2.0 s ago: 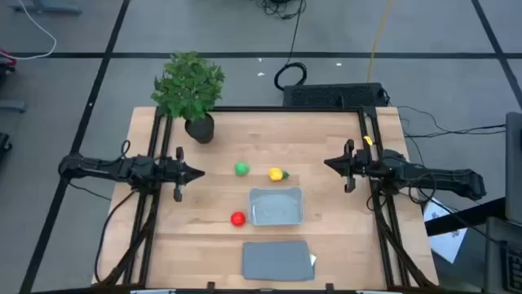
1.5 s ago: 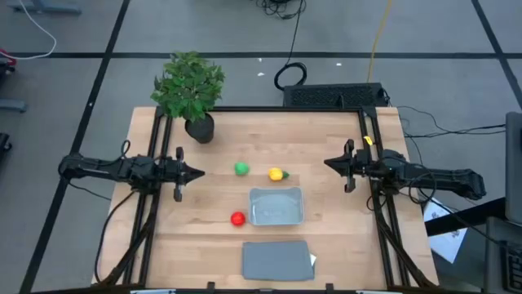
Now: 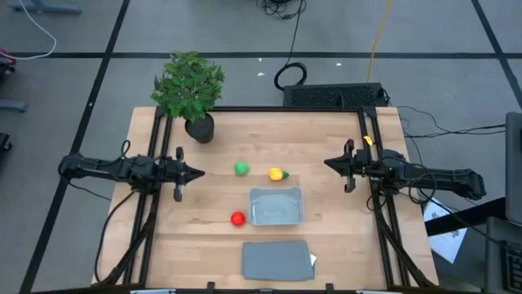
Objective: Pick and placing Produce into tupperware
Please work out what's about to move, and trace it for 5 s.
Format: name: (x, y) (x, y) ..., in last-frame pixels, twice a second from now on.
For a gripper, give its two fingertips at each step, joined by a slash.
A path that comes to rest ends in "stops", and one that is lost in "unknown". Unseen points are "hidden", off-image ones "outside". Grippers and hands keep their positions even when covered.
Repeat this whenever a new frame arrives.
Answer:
robot's left gripper: (205, 173)/(205, 174) (205, 173)/(205, 174) (205, 172)/(205, 174) (205, 168)/(205, 169) (200, 159)/(200, 161) (204, 158)/(204, 159) (210, 159)/(210, 159) (209, 157)/(209, 157) (218, 151)/(218, 151) (234, 144)/(234, 144) (242, 135)/(242, 135)

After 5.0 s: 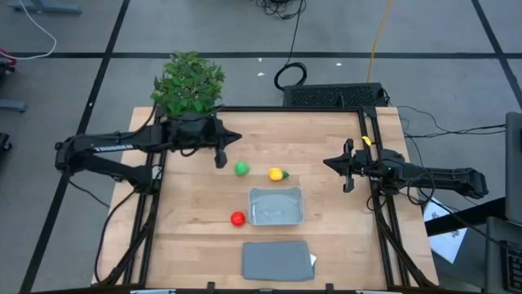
robot's left gripper: (242, 135)/(242, 135) (244, 135)/(244, 135) (241, 136)/(241, 136) (238, 138)/(238, 138) (238, 138)/(238, 138) (240, 132)/(240, 140) (240, 128)/(241, 142) (244, 143)/(244, 157) (250, 149)/(248, 162) (245, 153)/(244, 167) (242, 159)/(241, 172)

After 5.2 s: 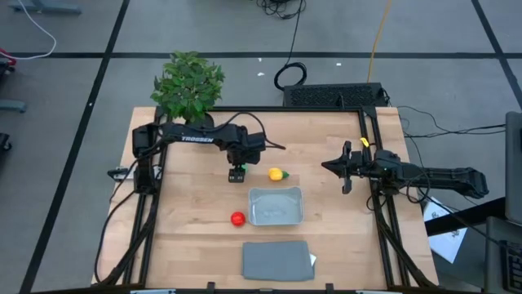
green lime: (241, 168) (242, 168) (242, 168) (243, 167) (245, 163) (247, 159) (250, 156) (254, 153) (261, 161) (267, 172) (274, 183)
robot's left gripper: (241, 161)/(240, 173) (242, 164)/(241, 176) (241, 165)/(240, 177) (241, 166)/(240, 175) (240, 163)/(239, 172) (245, 156)/(244, 166) (248, 151)/(246, 161) (251, 150)/(249, 161) (258, 155)/(256, 166) (267, 169)/(264, 180) (274, 179)/(271, 191)

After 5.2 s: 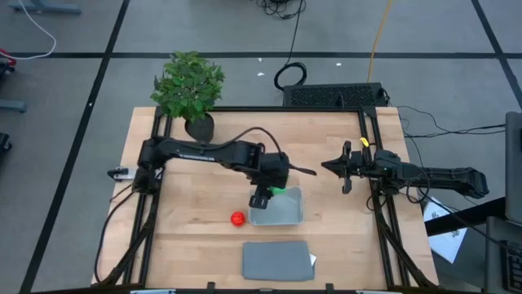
green lime: (277, 187) (276, 196) (274, 200) (272, 202) (270, 201) (270, 202) (269, 203) stops
robot's left gripper: (276, 184)/(273, 196) (274, 194)/(269, 204) (273, 197)/(268, 206) (269, 198)/(264, 207) (267, 197)/(262, 206) (268, 198)/(263, 208) (269, 198)/(262, 210) (269, 196)/(263, 209) (272, 185)/(266, 200) (271, 173)/(269, 181) (261, 175)/(261, 175)

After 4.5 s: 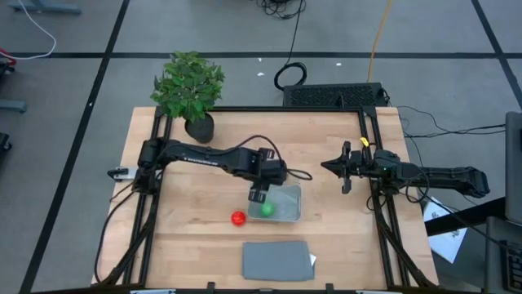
robot's left gripper: (271, 173)/(269, 181) (261, 175)/(261, 175) (257, 179)/(257, 179) (257, 180)/(257, 181) (259, 175)/(259, 177) (268, 162)/(267, 166) (259, 156)/(259, 160) (239, 141)/(238, 145) (230, 131)/(230, 132) (219, 130)/(219, 131) (219, 151)/(219, 152)

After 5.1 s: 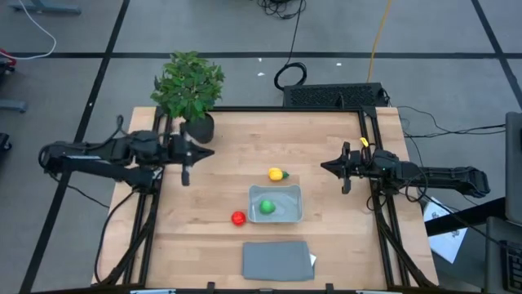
robot's left gripper: (215, 151)/(215, 152) (211, 157)/(211, 158) (213, 162)/(213, 162) (209, 161)/(209, 162) (209, 164)/(209, 165) stops
robot's right gripper: (321, 165)/(321, 165) (321, 165)/(321, 165) (321, 165)/(321, 165) (321, 164)/(321, 164) (321, 165)/(321, 165) (315, 157)/(315, 157) (297, 153)/(297, 153) (283, 147)/(283, 147) (276, 149)/(276, 149) (278, 156)/(278, 156) (278, 159)/(278, 158)

